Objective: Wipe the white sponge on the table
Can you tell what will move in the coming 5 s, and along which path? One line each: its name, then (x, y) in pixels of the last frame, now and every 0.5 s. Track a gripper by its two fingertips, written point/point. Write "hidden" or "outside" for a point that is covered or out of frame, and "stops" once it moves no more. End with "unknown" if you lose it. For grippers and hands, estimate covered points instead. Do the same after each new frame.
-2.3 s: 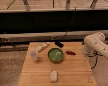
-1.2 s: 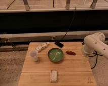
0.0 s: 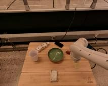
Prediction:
robot's right gripper: (77, 66)/(71, 54) (73, 70)/(66, 58) (70, 72)/(61, 62) (68, 74)/(59, 65) (67, 75)/(58, 67) (66, 76)/(56, 68) (65, 76)/(55, 69) (65, 76)/(54, 69) (65, 75)/(53, 69) (64, 75)/(53, 70) (64, 75)/(52, 70)

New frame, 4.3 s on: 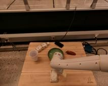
white sponge: (54, 76) (54, 76) (54, 76) (54, 76) (54, 76) (54, 75) (53, 75) (53, 74) (52, 73) stops
robot's right gripper: (64, 75)/(53, 69) (64, 75)/(53, 70) (64, 75)/(52, 70) (63, 75)/(52, 70) (63, 75)/(52, 70) (63, 75)/(52, 70) (63, 74)/(52, 70) (63, 74)/(52, 70) stops

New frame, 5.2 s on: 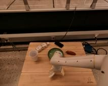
white sponge: (52, 72) (52, 72) (52, 72) (52, 72) (52, 73) (55, 77) stops
robot's right gripper: (62, 74)/(51, 70) (62, 74)/(51, 70) (62, 74)/(51, 70) (62, 73)/(51, 70) (62, 73)/(51, 70) (62, 73)/(51, 70) (62, 73)/(51, 69) (62, 73)/(51, 69) (62, 72)/(51, 69) (62, 72)/(51, 69) (60, 72)/(52, 69)

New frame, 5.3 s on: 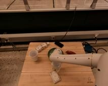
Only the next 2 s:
white sponge: (55, 77) (57, 77) (60, 75) (61, 73) (63, 71)
robot's right gripper: (58, 71)/(53, 70) (56, 70)/(56, 70) (60, 68)/(59, 68) (61, 66)/(60, 66) (63, 65)/(62, 64)

